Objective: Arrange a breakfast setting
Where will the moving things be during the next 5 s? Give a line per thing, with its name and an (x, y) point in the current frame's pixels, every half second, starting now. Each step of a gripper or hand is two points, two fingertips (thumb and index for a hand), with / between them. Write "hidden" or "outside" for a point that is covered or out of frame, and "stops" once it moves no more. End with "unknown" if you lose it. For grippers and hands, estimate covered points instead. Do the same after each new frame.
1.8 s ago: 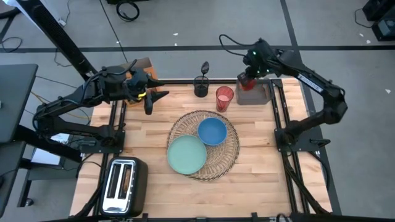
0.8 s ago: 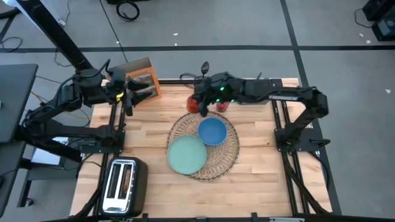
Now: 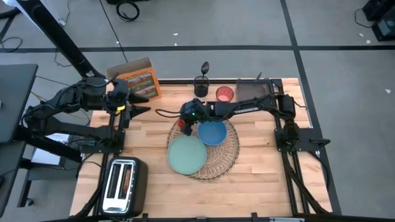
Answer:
human hand: outside outside outside outside outside outside (228, 216)/(235, 212) (228, 210)/(236, 202) (229, 206)/(236, 197) stops
robot's left gripper: (150, 101)/(151, 109) (150, 104)/(150, 112) (150, 104)/(150, 111) (150, 104)/(150, 111) (150, 104)/(150, 111) (150, 104)/(151, 111) (150, 103)/(151, 110) (153, 98)/(154, 105) (157, 90)/(158, 97) stops
robot's right gripper: (180, 118)/(181, 118) (180, 117)/(181, 116) (180, 119)/(181, 116) (177, 117)/(179, 112) (178, 105)/(181, 100) (194, 77)/(201, 70) (209, 63)/(216, 63) (204, 67)/(208, 67) (202, 68)/(203, 68) (202, 68)/(202, 68) (201, 65)/(201, 65)

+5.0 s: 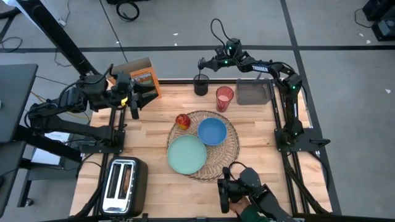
black spoon: (200, 74) (202, 69) (205, 67) (216, 90) (235, 132) (245, 149) (239, 149) (236, 145) (235, 144) stops
human hand: (230, 205)/(236, 197) (237, 213)/(245, 207) (242, 218)/(250, 213) outside outside outside outside outside outside outside outside
robot's left gripper: (156, 88)/(158, 94) (156, 87)/(158, 94) (155, 85)/(158, 92) (153, 80)/(157, 88) (152, 82)/(156, 91) (156, 98)/(157, 107) (156, 105)/(156, 115) stops
robot's right gripper: (201, 65)/(201, 65) (202, 60)/(202, 60) (209, 50)/(209, 50) (220, 73)/(220, 73) (237, 124)/(237, 124) (239, 139)/(239, 139) (238, 137)/(238, 137) (235, 133)/(235, 133) (232, 133)/(232, 134) stops

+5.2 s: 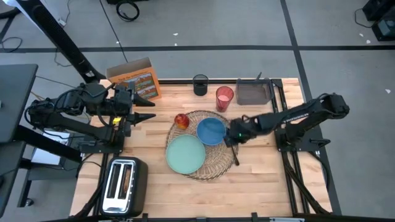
robot's left gripper: (156, 105)/(156, 115) (156, 103)/(156, 112) (156, 102)/(156, 112) (156, 102)/(156, 112) (156, 104)/(156, 113) (153, 106)/(155, 116) (167, 111)/(168, 119) (167, 119)/(168, 126) (167, 115)/(168, 121) (167, 118)/(167, 123) (170, 116)/(170, 121)
robot's right gripper: (229, 143)/(232, 142) (229, 147)/(231, 146) (229, 146)/(229, 146) (229, 145)/(230, 145) (229, 143)/(230, 143) (225, 139)/(230, 139) (230, 117)/(232, 115) (244, 101)/(245, 99) (241, 104)/(242, 102) (236, 105)/(238, 104) (236, 106)/(237, 105)

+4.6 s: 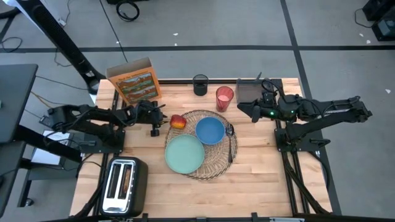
robot's left gripper: (168, 118)/(168, 122) (169, 117)/(170, 120) (169, 118)/(169, 120) (177, 114)/(177, 115) (175, 111)/(174, 112) (179, 113)/(179, 114) (179, 115)/(179, 116) (179, 115)/(179, 116) (180, 114)/(179, 116) stops

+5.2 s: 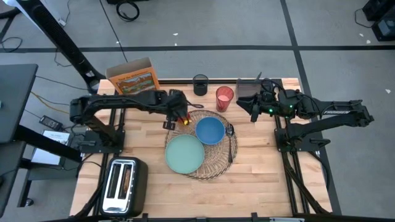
orange cereal box: (135, 82) (135, 82) (135, 82) (135, 82) (135, 82) (135, 82) (135, 82) (136, 80) (138, 75) (148, 76) (157, 82)
robot's left gripper: (180, 107)/(179, 114) (166, 83)/(170, 90) (135, 60)/(141, 66) (134, 65)/(141, 70) (138, 68)/(144, 73) (132, 77)/(137, 83) (132, 78)/(135, 84) (134, 81)/(134, 82) (133, 77)/(133, 77) (139, 76)/(139, 76) (143, 86)/(143, 86)
robot's right gripper: (235, 101)/(237, 99) (235, 98)/(237, 92) (230, 101)/(232, 90) (212, 111)/(214, 99) (212, 115)/(213, 103) (212, 112)/(213, 101) (213, 118)/(214, 104) (214, 116)/(215, 102) (210, 103)/(213, 89) (193, 100)/(197, 83) (184, 100)/(188, 84)

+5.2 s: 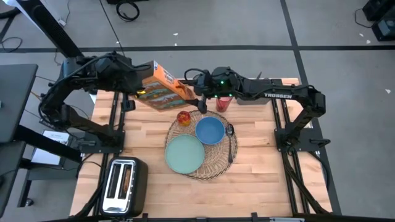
orange cereal box: (160, 86) (161, 88) (166, 87) (168, 87) (169, 86) (173, 73) (192, 60) (196, 63) (196, 62) (195, 58) (195, 54)
robot's left gripper: (144, 88)/(144, 88) (145, 90)/(145, 90) (150, 90)/(150, 90) (155, 89)/(155, 89) (154, 85)/(154, 91) (121, 60)/(125, 75) (131, 64)/(135, 79) (163, 74)/(164, 90) (166, 86)/(163, 102) (175, 74)/(175, 90) (179, 72)/(180, 88)
robot's right gripper: (184, 101)/(187, 85) (184, 105)/(186, 89) (185, 105)/(187, 90) (185, 105)/(187, 94) (185, 104)/(187, 95) (192, 96)/(193, 86) (205, 89)/(204, 78) (205, 93)/(203, 82) (204, 92)/(203, 81) (203, 87)/(203, 76) (203, 86)/(204, 75)

